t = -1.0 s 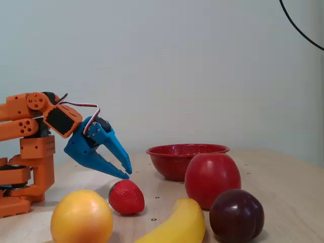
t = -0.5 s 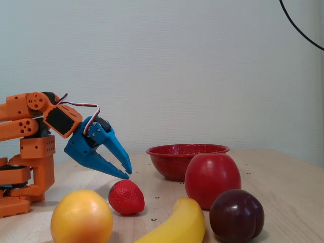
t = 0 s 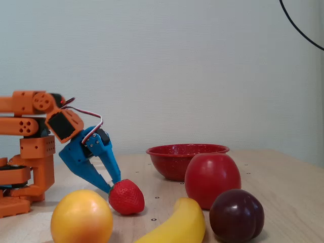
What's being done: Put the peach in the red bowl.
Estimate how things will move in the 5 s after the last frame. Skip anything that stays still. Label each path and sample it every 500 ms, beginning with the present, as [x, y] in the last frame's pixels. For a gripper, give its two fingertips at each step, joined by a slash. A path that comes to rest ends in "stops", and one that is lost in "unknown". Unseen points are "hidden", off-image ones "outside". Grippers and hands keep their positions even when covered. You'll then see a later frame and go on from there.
yellow-orange peach: [82, 220] [82, 220] [82, 220] [82, 220] [82, 220] [82, 220] [82, 220] [82, 220] [82, 221] [80, 222] [75, 222]
blue robot gripper: [112, 193]/[118, 186] [119, 170]/[136, 164] [125, 147]/[154, 142] [108, 156]/[175, 138] [69, 183]/[166, 149] [48, 204]/[149, 172] [41, 222]/[143, 193] [37, 234]/[138, 206] [38, 238]/[136, 214] [39, 242]/[134, 225] [40, 242]/[126, 230]

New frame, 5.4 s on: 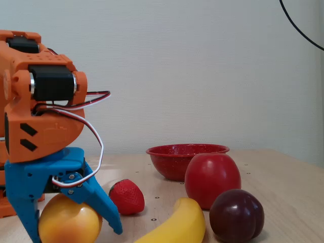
yellow-orange peach: [70, 222] [69, 215] [72, 196] [101, 136] [160, 87] [179, 84] [188, 115] [198, 146] [200, 159] stops
blue robot gripper: [40, 242]/[119, 233] [38, 232]/[113, 225] [40, 212]/[112, 205] [70, 156]/[140, 142] [140, 108]/[191, 85] [166, 99]/[200, 75] [173, 112]/[195, 96] [180, 125]/[190, 117] [166, 127]/[171, 122] [147, 138]/[150, 133] [142, 160]/[144, 154]

